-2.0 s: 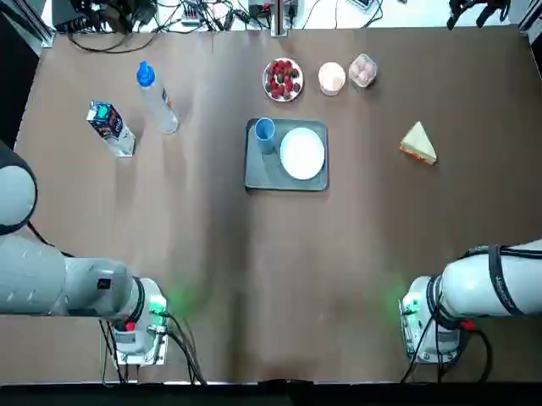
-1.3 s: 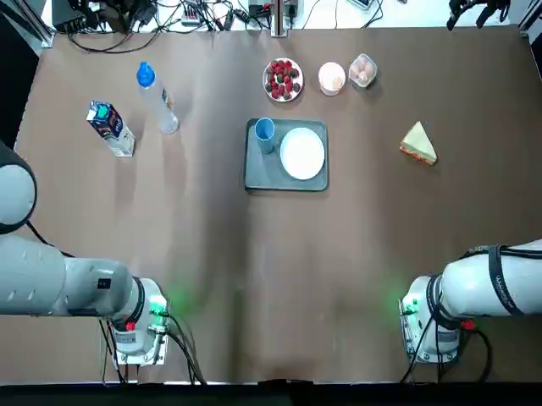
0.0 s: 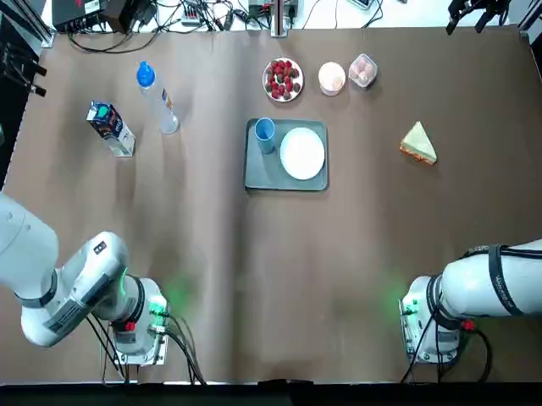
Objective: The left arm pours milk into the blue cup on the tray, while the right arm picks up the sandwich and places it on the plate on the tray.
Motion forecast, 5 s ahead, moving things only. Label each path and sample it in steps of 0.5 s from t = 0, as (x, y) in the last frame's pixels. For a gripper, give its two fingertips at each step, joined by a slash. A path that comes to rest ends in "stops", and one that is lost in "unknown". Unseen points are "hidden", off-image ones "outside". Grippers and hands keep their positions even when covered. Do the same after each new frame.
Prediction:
triangular sandwich: (418, 145) (418, 145) (418, 145) (418, 145) (418, 145) (418, 145) (418, 145) (407, 133) (383, 112) (338, 120) (312, 136)
left gripper: (46, 72)/(45, 93) (61, 92)/(60, 114) (81, 107)/(78, 130) (87, 112)/(83, 135) (91, 114)/(87, 139) (100, 113)/(98, 136) (107, 116)/(104, 138) (106, 116)/(104, 138) (101, 121)/(99, 145) (105, 123)/(103, 146) (110, 122)/(107, 143)
right gripper: (449, 34)/(478, 32) (446, 41)/(475, 39) (431, 78)/(456, 79) (422, 115)/(442, 117) (415, 130)/(431, 134) (413, 138)/(426, 137) (415, 140)/(423, 135) (406, 126)/(413, 122) (383, 104)/(390, 100) (338, 112)/(344, 108) (313, 128)/(320, 125)

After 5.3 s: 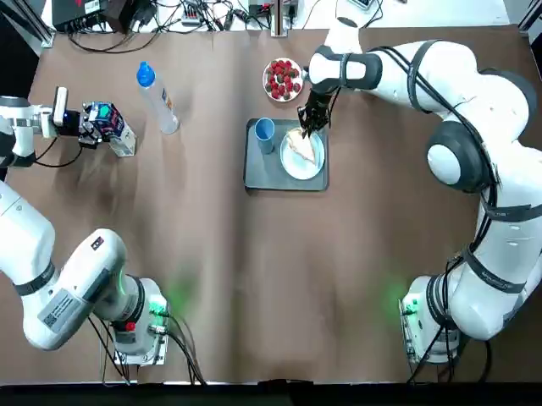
blue and white milk carton: (113, 129) (114, 128) (114, 125) (117, 123) (117, 120) (111, 100) (109, 71) (115, 49) (134, 51) (152, 54) (172, 58)
left gripper: (113, 122)/(109, 140) (116, 120)/(113, 138) (119, 118)/(117, 135) (120, 116)/(118, 133) (120, 112)/(118, 129) (114, 91)/(112, 109) (109, 61)/(111, 80) (112, 37)/(119, 56) (131, 41)/(138, 59) (150, 44)/(157, 61) (170, 49)/(177, 65)
right gripper: (303, 138)/(309, 135) (304, 134)/(315, 134) (316, 101)/(338, 108) (367, 78)/(389, 82) (405, 63)/(429, 63) (427, 55)/(452, 54) (439, 50)/(466, 48) (448, 46)/(476, 44) (457, 43)/(487, 40) (466, 41)/(499, 37) (474, 39)/(509, 34)

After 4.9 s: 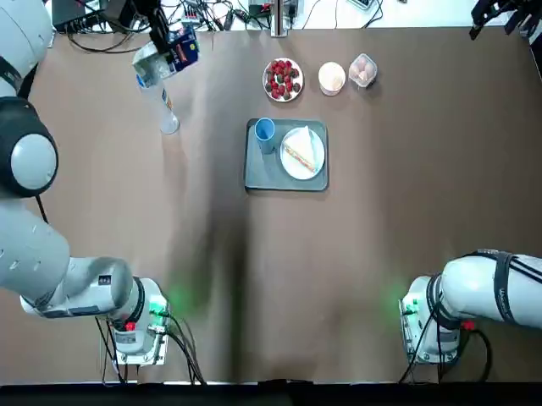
blue and white milk carton: (166, 56) (187, 64) (209, 69) (229, 80) (231, 87) (234, 91) (237, 95) (233, 92) (227, 85) (218, 78) (175, 65)
left gripper: (164, 47)/(171, 63) (186, 55)/(192, 72) (208, 62)/(212, 79) (230, 73)/(231, 90) (234, 80)/(232, 97) (237, 85)/(234, 102) (241, 89)/(236, 106) (236, 84)/(233, 101) (228, 77)/(228, 94) (218, 69)/(220, 86) (173, 54)/(175, 72)

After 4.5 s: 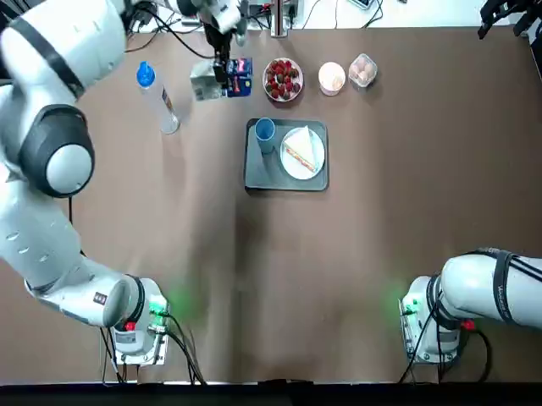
blue and white milk carton: (221, 79) (178, 66) (134, 53) (91, 42) (56, 70) (66, 101) (89, 122) (98, 130) (107, 138) stops
left gripper: (221, 70)/(223, 87) (176, 55)/(178, 73) (131, 39)/(134, 58) (86, 26)/(89, 47) (51, 56)/(48, 79) (61, 91)/(56, 113) (86, 114)/(81, 134) (96, 123)/(92, 142) (107, 132)/(103, 151) (99, 107)/(94, 126) (85, 71)/(78, 89)

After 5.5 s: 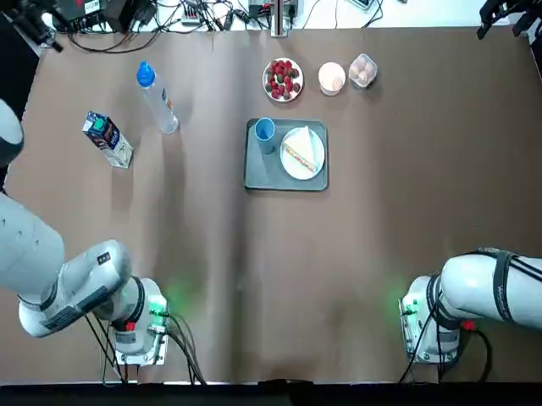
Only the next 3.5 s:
left gripper: (69, 31)/(61, 50) (101, 22)/(109, 38) (108, 25)/(129, 35) (115, 30)/(141, 32) (126, 32)/(151, 22) (126, 32)/(150, 22) (122, 29)/(146, 21) (115, 24)/(140, 19)
right gripper: (481, 38)/(517, 36) (480, 38)/(515, 36) (478, 38)/(512, 36) (478, 34)/(513, 32) (485, 22)/(522, 21) (484, 24)/(521, 23) (483, 27)/(518, 26) (480, 30)/(515, 30)

